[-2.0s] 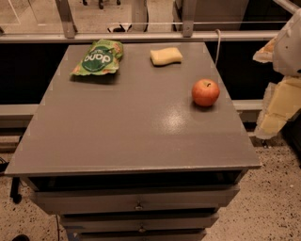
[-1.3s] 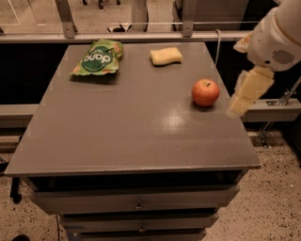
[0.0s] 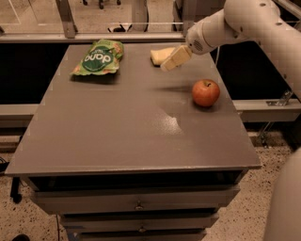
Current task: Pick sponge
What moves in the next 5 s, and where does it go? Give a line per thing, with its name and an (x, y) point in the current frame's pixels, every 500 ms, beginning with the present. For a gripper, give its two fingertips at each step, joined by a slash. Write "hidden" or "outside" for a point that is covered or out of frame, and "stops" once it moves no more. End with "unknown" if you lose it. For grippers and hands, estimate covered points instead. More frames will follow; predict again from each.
yellow sponge: (166, 56) (166, 56) (166, 56) (166, 56) (165, 56) (160, 58) (158, 59) stops
robot gripper: (163, 68)/(187, 36) (165, 64)/(189, 36) (165, 65)/(189, 39) (164, 69)/(184, 44) (161, 69)/(176, 50) (162, 67)/(171, 55) (162, 67)/(168, 56) stops

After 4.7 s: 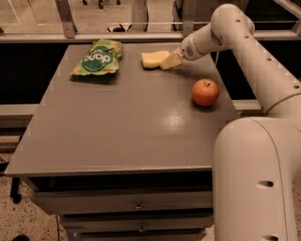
yellow sponge: (157, 60) (157, 59) (158, 59) (157, 59) (157, 59) (157, 59) (157, 59) (157, 59) (156, 59) (153, 59) (147, 56)
robot gripper: (162, 67)/(168, 57) (162, 67)/(168, 57) (162, 67)/(169, 56) (161, 74)/(183, 48) (160, 73)/(183, 48) (156, 71)/(180, 46) (153, 68)/(173, 48) (152, 68)/(167, 50) (154, 66)/(162, 52) (153, 63)/(157, 53) (146, 57)/(150, 49)

